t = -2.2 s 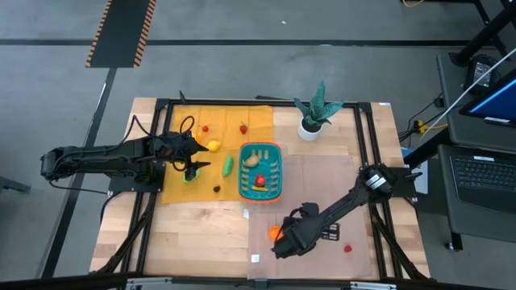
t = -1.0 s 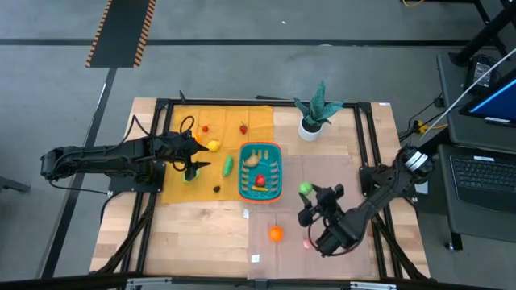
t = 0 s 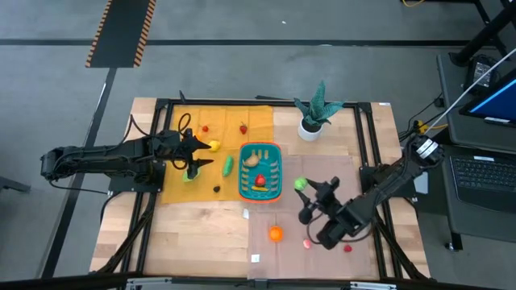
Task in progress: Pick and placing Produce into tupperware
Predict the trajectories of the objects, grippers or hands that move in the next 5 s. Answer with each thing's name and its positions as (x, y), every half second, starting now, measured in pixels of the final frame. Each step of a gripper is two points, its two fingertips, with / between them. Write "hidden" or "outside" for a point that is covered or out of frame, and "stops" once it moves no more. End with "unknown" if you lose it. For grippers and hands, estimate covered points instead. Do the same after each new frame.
green toy cabbage: (301, 184) (278, 175) (263, 169) (260, 167) (260, 166) (261, 166) (258, 167) (259, 167) (261, 166) stops
robot's right gripper: (296, 189)/(305, 180) (274, 181)/(281, 171) (258, 172)/(263, 162) (257, 174)/(260, 164) (261, 174)/(263, 163) (263, 172)/(265, 161) (258, 176)/(259, 165) (258, 171)/(260, 161) (257, 170)/(260, 154) (260, 173)/(261, 156) (269, 192)/(268, 173)

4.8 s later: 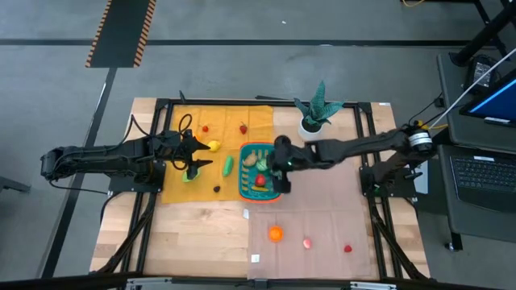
robot's right gripper: (265, 176)/(267, 159) (278, 209)/(276, 190) (281, 222)/(278, 203) (277, 236)/(273, 217) (274, 239)/(272, 221) (272, 239)/(271, 221) (273, 242)/(272, 223) stops

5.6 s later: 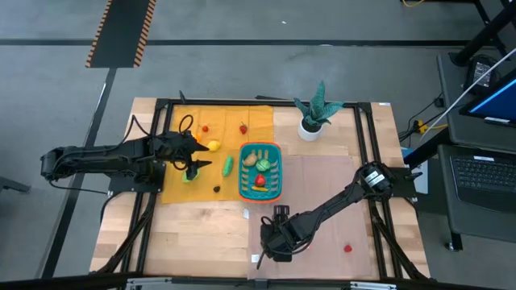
toy orange: hidden hidden hidden hidden (274, 209) (281, 199) (286, 186) (283, 175) (267, 170) (257, 174) (259, 176)
robot's right gripper: (275, 239)/(275, 226) (276, 237)/(276, 224) (267, 234)/(266, 220) (264, 224)/(266, 210) (267, 220)/(271, 207) (279, 206)/(282, 192) (283, 192)/(286, 179) (280, 184)/(283, 171) (264, 177)/(266, 164) (254, 182)/(255, 170) (259, 184)/(259, 171)

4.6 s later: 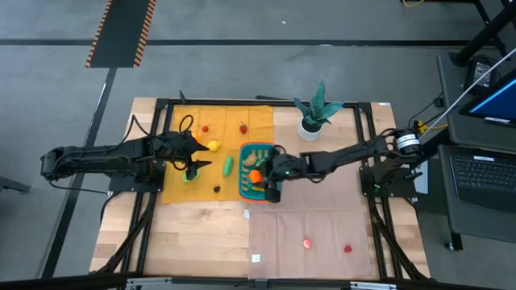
toy orange: (256, 176) (260, 176) (258, 180) (253, 184) stops
robot's right gripper: (254, 184)/(254, 172) (259, 184)/(259, 172) (256, 186)/(256, 174) (251, 190)/(251, 177) (255, 191)/(255, 173) (283, 202)/(282, 183) (306, 216)/(304, 197) (312, 233)/(309, 213) (308, 249)/(305, 229) stops

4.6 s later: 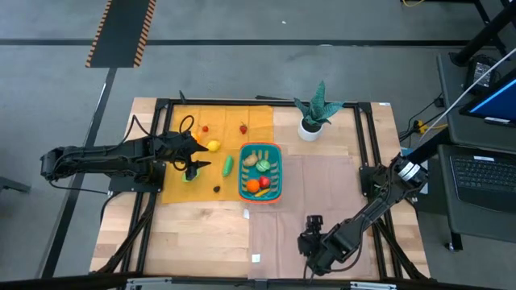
pink and white toy radish: hidden hidden hidden hidden hidden hidden hidden hidden hidden (294, 202) (292, 179)
robot's right gripper: (308, 253)/(306, 234) (308, 252)/(307, 232) (308, 250)/(307, 235) (308, 249)/(307, 236) (309, 249)/(308, 237) (308, 249)/(307, 237) (308, 248)/(307, 237) (308, 246)/(307, 239) (305, 241)/(305, 234) (294, 199)/(296, 193) (289, 183)/(289, 177)

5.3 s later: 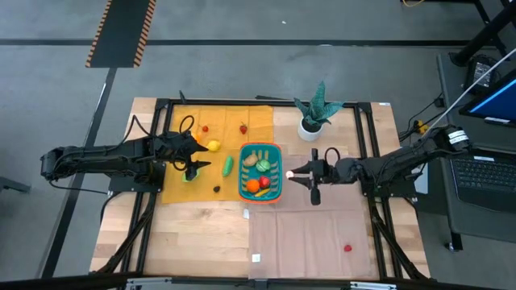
pink and white toy radish: (290, 174) (281, 170) (265, 167) (261, 171) (261, 173) (257, 173) (250, 172) hidden hidden (253, 171) (253, 171)
robot's right gripper: (289, 179)/(289, 173) (283, 174)/(283, 169) (264, 171)/(264, 166) (261, 174)/(261, 169) (265, 175)/(265, 170) (259, 179)/(259, 174) (254, 182)/(253, 177) (254, 182)/(253, 177) (251, 184)/(250, 171) (266, 180)/(264, 166) (310, 193)/(309, 179)

